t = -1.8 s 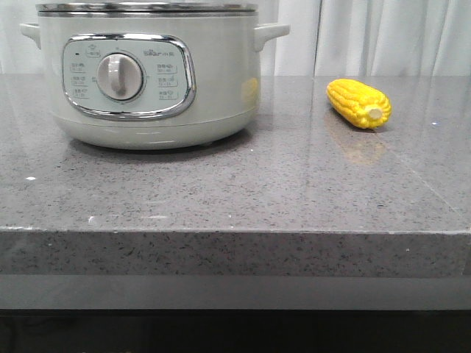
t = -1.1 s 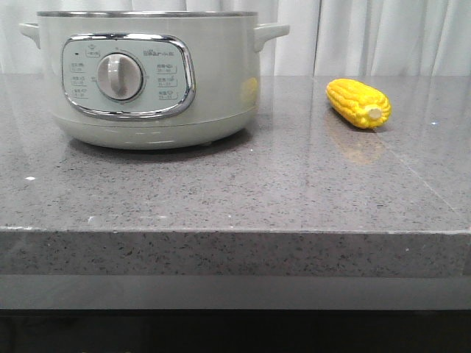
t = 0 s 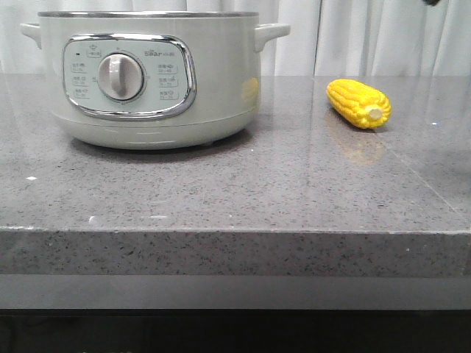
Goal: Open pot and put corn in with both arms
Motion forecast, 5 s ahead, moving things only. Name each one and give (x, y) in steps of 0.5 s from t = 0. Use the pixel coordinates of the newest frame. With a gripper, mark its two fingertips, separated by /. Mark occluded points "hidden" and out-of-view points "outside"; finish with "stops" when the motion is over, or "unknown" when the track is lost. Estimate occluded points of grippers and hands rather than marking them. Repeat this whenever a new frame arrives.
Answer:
yellow corn cob: (358, 104) (359, 104) (359, 104) (361, 98) (365, 85) hidden hidden (146, 8) (144, 12) hidden hidden
robot's right gripper: outside (364, 31)/(409, 33) (340, 82)/(381, 81) (343, 102)/(378, 101) (354, 86)/(383, 84) outside outside (153, 17)/(185, 19) (151, 18)/(188, 20) (153, 6)/(195, 10) outside

